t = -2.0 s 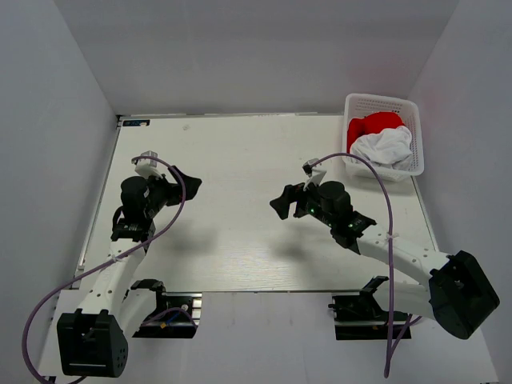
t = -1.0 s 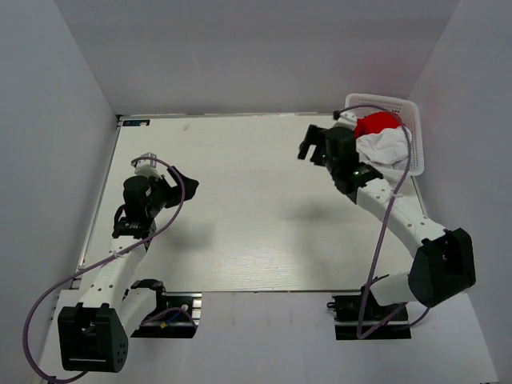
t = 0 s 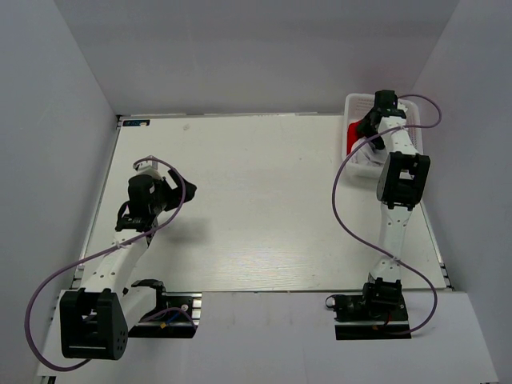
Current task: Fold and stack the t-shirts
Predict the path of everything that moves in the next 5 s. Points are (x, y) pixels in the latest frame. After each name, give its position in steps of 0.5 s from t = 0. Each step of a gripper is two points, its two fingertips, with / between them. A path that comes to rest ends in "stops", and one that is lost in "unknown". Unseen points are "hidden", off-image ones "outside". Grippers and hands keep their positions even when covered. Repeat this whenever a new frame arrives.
red t-shirt: (373, 134) (359, 126) (300, 95) (256, 163) (246, 187) stops
white t-shirt: (382, 153) (373, 150) (326, 134) (294, 194) (287, 215) (287, 215) (284, 216) (302, 161) (354, 110) (383, 111) (382, 146)
robot's left gripper: (174, 195)/(195, 186) (174, 194)/(195, 186) (178, 194)/(198, 186) (167, 193)/(187, 182) (178, 204)/(197, 192) (195, 223)/(213, 213) (191, 221)/(211, 212) (187, 214)/(208, 205) (185, 214)/(206, 205) (184, 217)/(206, 207) (184, 219)/(205, 208)
robot's right gripper: (361, 136)/(375, 146) (374, 125)/(375, 126) (331, 55)/(333, 55) (293, 131)/(312, 127) (296, 160)/(317, 155) (287, 199)/(309, 194) (293, 204)/(293, 204) (316, 113)/(316, 112) (398, 20)/(399, 20) (414, 78)/(415, 78) (367, 138)/(388, 143)

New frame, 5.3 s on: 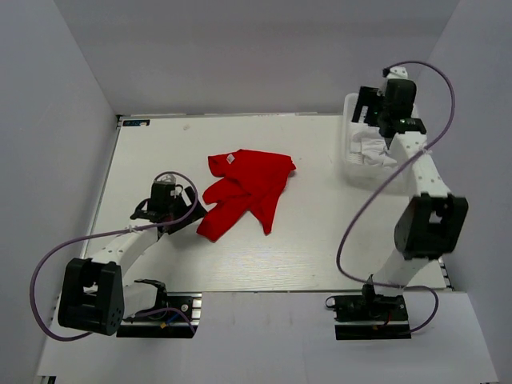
red t-shirt: (246, 186) (246, 186) (245, 188) (242, 183) (254, 163) (261, 166) (263, 189) (264, 174) (264, 174) (270, 175) (280, 178)
robot's left gripper: (186, 224)/(207, 213) (198, 229)/(214, 221) (209, 223)/(209, 223) (196, 211)/(196, 211) (153, 135)/(153, 135) (70, 130)/(70, 130) (145, 122)/(145, 122) (145, 174)/(164, 162) (156, 172)/(178, 160) (162, 179)/(184, 168) (168, 208)/(189, 195)
robot's right gripper: (355, 113)/(380, 116) (274, 173)/(296, 166) (259, 210)/(277, 203) (282, 187)/(282, 187) (348, 112)/(348, 112) (469, 75)/(469, 75) (371, 80)/(371, 80) (311, 115)/(334, 110) (273, 155)/(296, 148) (266, 217)/(288, 211) (302, 214)/(326, 214)

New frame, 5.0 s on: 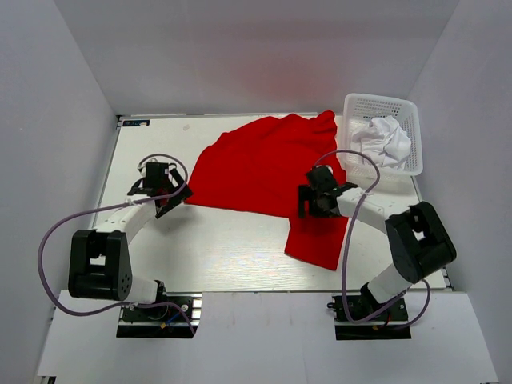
red t-shirt: (280, 178) (280, 178) (280, 178) (280, 177) (279, 175) (275, 168) (263, 151) (290, 163) (257, 203) (250, 209) (249, 202)
robot's left gripper: (168, 209)/(189, 195) (178, 212)/(194, 201) (185, 201)/(190, 198) (188, 198)/(188, 198) (190, 200)/(190, 200) (191, 183)/(191, 183) (159, 106)/(159, 106) (86, 87)/(86, 87) (117, 77)/(117, 77) (168, 137)/(168, 137) (175, 134)/(175, 134)
robot's right gripper: (302, 214)/(326, 214) (299, 205)/(323, 201) (312, 224)/(337, 221) (313, 264)/(339, 263) (320, 252)/(320, 252) (331, 211)/(331, 211) (372, 118)/(372, 118) (498, 72)/(498, 72) (418, 47)/(418, 47) (319, 99)/(319, 99) (302, 126)/(302, 126)

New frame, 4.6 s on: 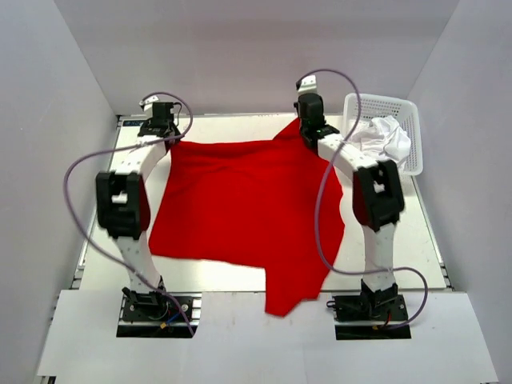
robot's left gripper: (172, 139)/(172, 139) (175, 130)/(175, 130) (166, 143)/(166, 143) (159, 167)/(160, 166) (150, 173)/(171, 160) (169, 157)/(188, 146) (166, 164)/(185, 152) (161, 156)/(179, 143) (143, 192)/(161, 173) (150, 245)/(165, 223) (159, 230)/(159, 230)
robot's right gripper: (313, 113)/(313, 113) (301, 124)/(301, 124) (314, 146)/(314, 146) (313, 189)/(313, 189) (299, 194)/(322, 195) (292, 164)/(314, 167) (294, 157)/(315, 162) (289, 149)/(310, 150) (286, 168)/(309, 166) (292, 198)/(315, 196) (291, 242)/(315, 237)

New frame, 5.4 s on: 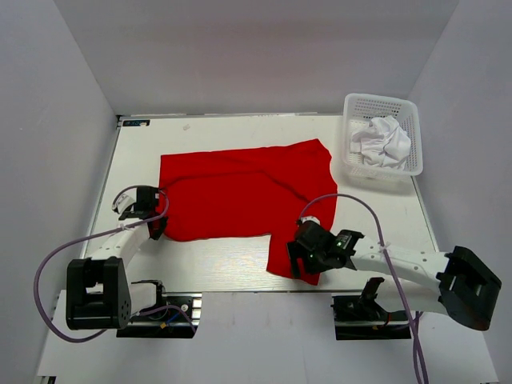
red t-shirt: (254, 202) (253, 199) (250, 191) (247, 182) (247, 176) (247, 175) (247, 175) (248, 175) (249, 174) (246, 178) (247, 194)
robot's left gripper: (160, 229)/(160, 229) (161, 228)/(161, 228) (160, 209)/(160, 209) (159, 189)/(159, 189) (155, 176)/(160, 169) (153, 163)/(168, 144) (164, 178)/(181, 161) (162, 173)/(180, 157) (172, 149)/(191, 137) (176, 175)/(194, 163) (216, 258)/(231, 248)
robot's right gripper: (292, 273)/(315, 268) (303, 264)/(303, 264) (297, 214)/(297, 214) (299, 171)/(299, 171) (296, 143)/(303, 144) (285, 152)/(307, 154) (270, 155)/(289, 156) (267, 134)/(286, 136) (281, 142)/(302, 143) (287, 178)/(308, 183) (253, 137)/(270, 138)

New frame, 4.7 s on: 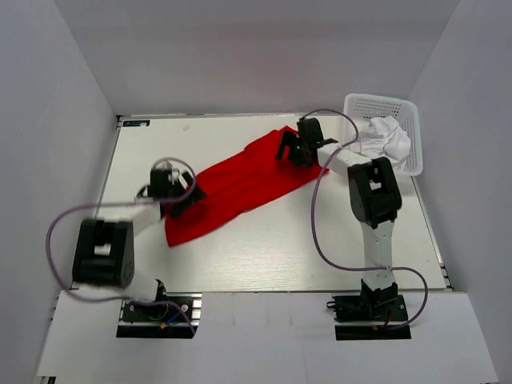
red t-shirt: (242, 184) (249, 199) (252, 206) (254, 201) (262, 189) (262, 188) (262, 188) (262, 188) (262, 189) (261, 187) (259, 175)
robot's left gripper: (188, 210)/(207, 197) (216, 246)/(230, 240) (206, 225)/(225, 217) (204, 227)/(224, 217) (207, 234)/(227, 224) (218, 252)/(240, 248) (237, 258)/(245, 258) (240, 259)/(240, 259) (238, 265)/(238, 265) (239, 248)/(239, 248) (238, 204)/(238, 204)
robot's right gripper: (276, 159)/(295, 165) (250, 137)/(268, 136) (246, 156)/(269, 153) (256, 195)/(277, 193) (261, 167)/(282, 167) (280, 186)/(301, 187) (295, 237)/(317, 240) (294, 247)/(304, 248) (300, 258)/(300, 258) (294, 239)/(294, 239) (288, 196)/(288, 196)

